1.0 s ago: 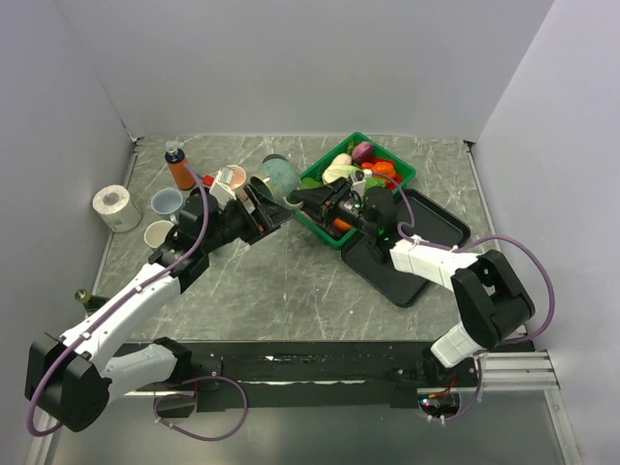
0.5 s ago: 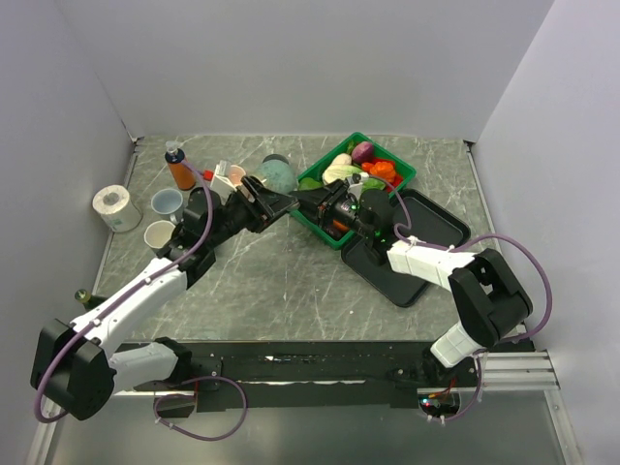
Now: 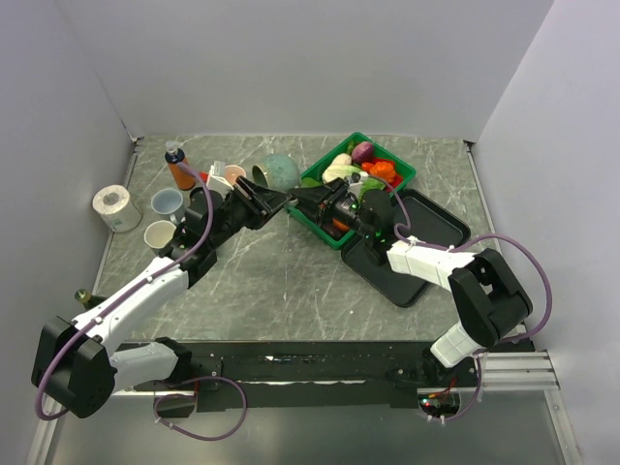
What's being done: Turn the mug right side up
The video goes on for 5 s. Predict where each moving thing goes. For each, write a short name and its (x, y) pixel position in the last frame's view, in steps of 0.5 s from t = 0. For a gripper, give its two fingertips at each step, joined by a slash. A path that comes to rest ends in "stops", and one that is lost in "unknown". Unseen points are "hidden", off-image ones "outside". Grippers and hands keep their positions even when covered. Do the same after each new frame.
teal glazed mug: (277, 174) (281, 173) (290, 173) (293, 181) (281, 192) (254, 208) (247, 219) hidden hidden (246, 222) (246, 222)
robot's left gripper: (281, 203)/(288, 194) (280, 200)/(287, 191) (283, 194)/(286, 192) (283, 202)/(286, 199) (273, 210)/(276, 208) (250, 222)/(255, 220) (236, 235)/(241, 233) (242, 233)/(247, 232) (233, 234)/(263, 225) (230, 198)/(264, 193) (190, 195)/(228, 195)
robot's right gripper: (289, 191)/(288, 197) (287, 194)/(286, 199) (283, 200)/(283, 205) (283, 210)/(284, 215) (288, 217)/(293, 227) (303, 215)/(313, 227) (322, 206)/(343, 222) (328, 206)/(349, 223) (331, 207)/(351, 224) (356, 206)/(379, 223) (427, 188)/(455, 208)

